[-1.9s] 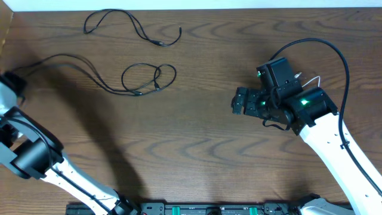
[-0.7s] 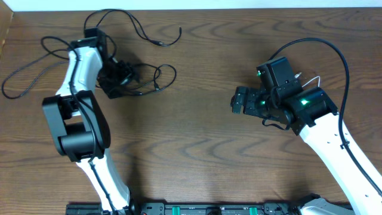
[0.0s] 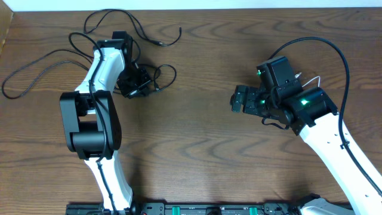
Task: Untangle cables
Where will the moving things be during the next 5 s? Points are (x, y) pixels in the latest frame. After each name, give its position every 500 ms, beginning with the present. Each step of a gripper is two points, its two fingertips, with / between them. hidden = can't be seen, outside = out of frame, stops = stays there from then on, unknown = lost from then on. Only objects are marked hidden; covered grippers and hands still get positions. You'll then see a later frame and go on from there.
robot's left gripper: (146, 94)/(147, 93) (145, 99)/(146, 98) (144, 94)/(145, 94) (143, 92)/(144, 92) (134, 72)/(146, 66) (143, 93)/(169, 86) (176, 101)/(203, 105) stops
robot's right gripper: (231, 100)/(261, 106) (231, 100)/(261, 106) (232, 100)/(261, 106) (233, 101)/(263, 107) (250, 97)/(280, 107) (299, 82)/(326, 102) (314, 81)/(339, 102) (299, 73)/(317, 90) (307, 77)/(312, 82) (309, 79)/(314, 84) (312, 82)/(313, 83)

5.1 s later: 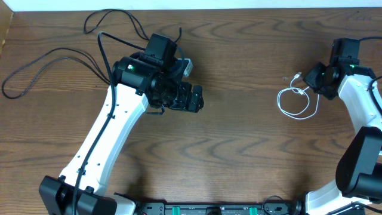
white cable: (299, 99) (299, 97) (299, 97) (299, 97) (298, 98) (298, 98) (298, 98) (298, 72) (290, 64) (268, 82) (247, 79)
robot's right gripper: (312, 83)/(312, 83) (306, 71)/(320, 83) (304, 83)/(313, 90) (312, 70)/(320, 78) (304, 79)/(315, 89) (307, 80)/(310, 82) (308, 79)/(308, 79) (308, 53)/(308, 53) (295, 29)/(295, 29) (278, 45)/(278, 45) (243, 44)/(243, 44)

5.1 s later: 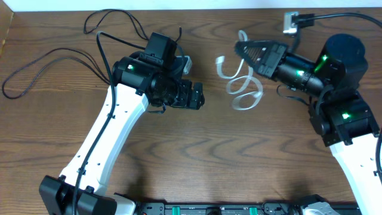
white cable: (242, 78) (212, 87) (205, 87) (197, 87) (207, 80) (186, 85) (187, 84) (177, 94) (176, 92) (184, 83) (174, 83)
robot's left gripper: (176, 98)/(204, 101) (164, 89)/(182, 74) (177, 99)/(190, 75) (185, 100)/(194, 81) (187, 101)/(197, 82) (188, 102)/(196, 81) (188, 103)/(195, 80) (192, 100)/(197, 83) (183, 96)/(187, 75) (173, 102)/(177, 77) (179, 104)/(183, 79)
robot's right gripper: (235, 47)/(235, 47) (223, 55)/(223, 55) (207, 59)/(207, 59) (196, 60)/(196, 60) (197, 57)/(197, 57) (188, 60)/(188, 60) (179, 64)/(179, 64) (171, 72)/(171, 72) (172, 72)/(172, 72) (178, 61)/(178, 61) (170, 58)/(170, 58)

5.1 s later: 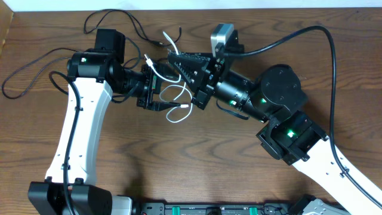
white cable: (173, 82) (175, 79) (171, 76) (171, 74) (170, 78) (166, 89) (162, 97) (148, 93) (109, 104) (47, 117) (30, 119)
robot's left gripper: (180, 103)/(183, 80) (181, 100)/(183, 83) (181, 99)/(183, 84) (181, 93)/(182, 89) (181, 92)/(181, 91) (162, 95)/(163, 94) (146, 95)/(146, 94) (131, 82)/(132, 81) (78, 85)/(79, 84) (7, 116)/(7, 114) outside
robot's right gripper: (170, 57)/(170, 57) (167, 55)/(167, 55) (166, 54)/(166, 54) (164, 55)/(164, 55) (164, 55)/(164, 55) (167, 63)/(183, 50) (208, 72)/(235, 71) (230, 91)/(261, 94) (228, 102)/(258, 105) stops

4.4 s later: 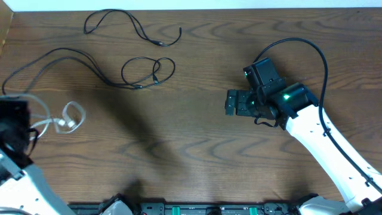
white cable: (49, 117) (32, 119) (16, 121) (39, 130) (37, 130) (35, 134) (34, 139) (32, 143) (29, 152) (27, 157) (30, 149)
robot's left gripper: (13, 111)/(13, 110) outside outside (12, 130)/(12, 129) (1, 123)/(1, 121) outside (7, 118)/(7, 117) (25, 128)/(25, 124) (27, 135)/(27, 119) (17, 157)/(17, 134) (23, 158)/(23, 157)

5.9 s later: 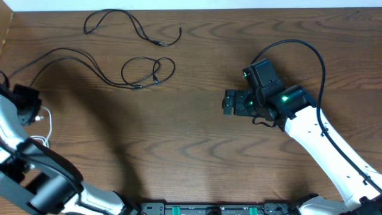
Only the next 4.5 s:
white cable: (36, 136) (40, 135) (44, 135) stops
robot's left gripper: (37, 101)/(37, 100) (35, 100)/(36, 99) (41, 119)/(41, 118) (35, 136)/(35, 116) (39, 133)/(38, 118) (5, 146)/(4, 126) (74, 79)/(86, 63) (157, 89)/(186, 87) (155, 94)/(187, 93) (155, 94)/(187, 93)
robot's right gripper: (223, 103)/(252, 106) (224, 104)/(253, 107) (221, 107)/(250, 110) (220, 106)/(249, 108) (220, 106)/(249, 108) (219, 105)/(248, 107) (219, 107)/(248, 109) (219, 109)/(248, 111) (220, 109)/(249, 111) (264, 105)/(298, 108)

